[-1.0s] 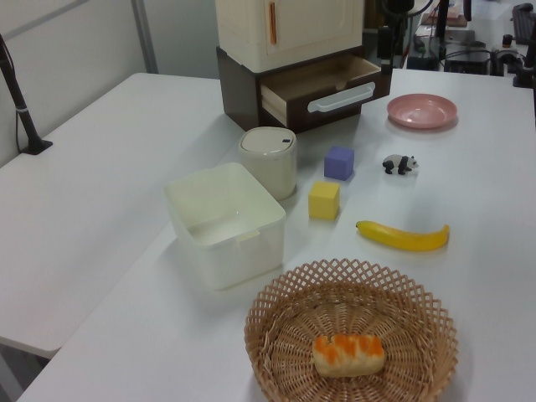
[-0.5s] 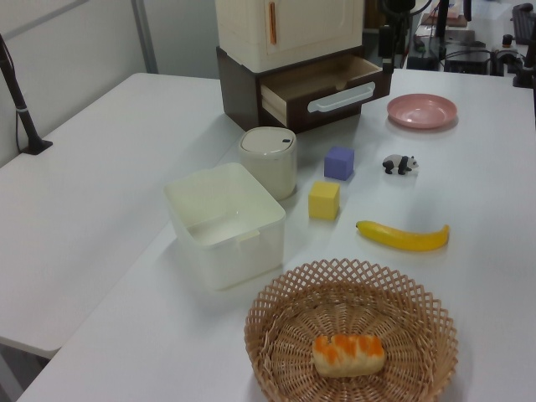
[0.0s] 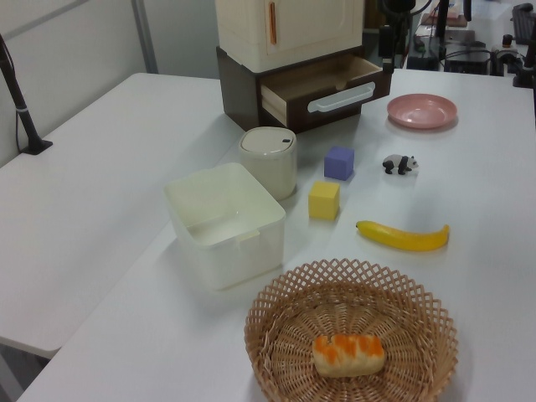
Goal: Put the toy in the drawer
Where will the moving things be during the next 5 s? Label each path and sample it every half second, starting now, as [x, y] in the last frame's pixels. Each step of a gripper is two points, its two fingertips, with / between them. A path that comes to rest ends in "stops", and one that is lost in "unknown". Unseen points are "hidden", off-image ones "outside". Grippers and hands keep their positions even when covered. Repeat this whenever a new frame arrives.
black and white toy panda: [400, 164] [400, 164] [400, 164] [400, 164] [400, 164] [400, 164] [400, 164] [400, 164] [400, 164] [399, 151] [390, 119]
gripper: [399, 55]/[389, 73] [400, 55]/[389, 73] [400, 55]/[389, 73] [403, 55]/[391, 73] [403, 72]/[392, 90] [409, 105]/[399, 124] [411, 131]/[404, 151] [406, 139]/[400, 159] [402, 150]/[396, 168] [396, 158]/[394, 167] [383, 115]/[380, 124]

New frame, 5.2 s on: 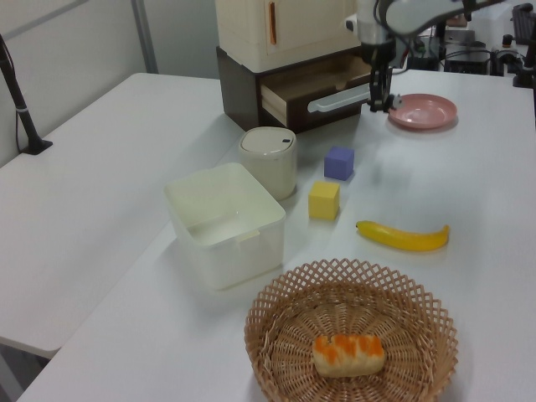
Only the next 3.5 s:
black and white toy panda: [384, 102] [371, 74] [348, 68] [337, 67] [334, 75] [331, 91] stops
gripper: [382, 100]/[380, 109] [367, 72]/[368, 81] [342, 67]/[343, 77] [329, 63]/[333, 74] [327, 58]/[336, 78] [326, 47]/[329, 71] [339, 59]/[332, 79] [377, 72]/[369, 91]

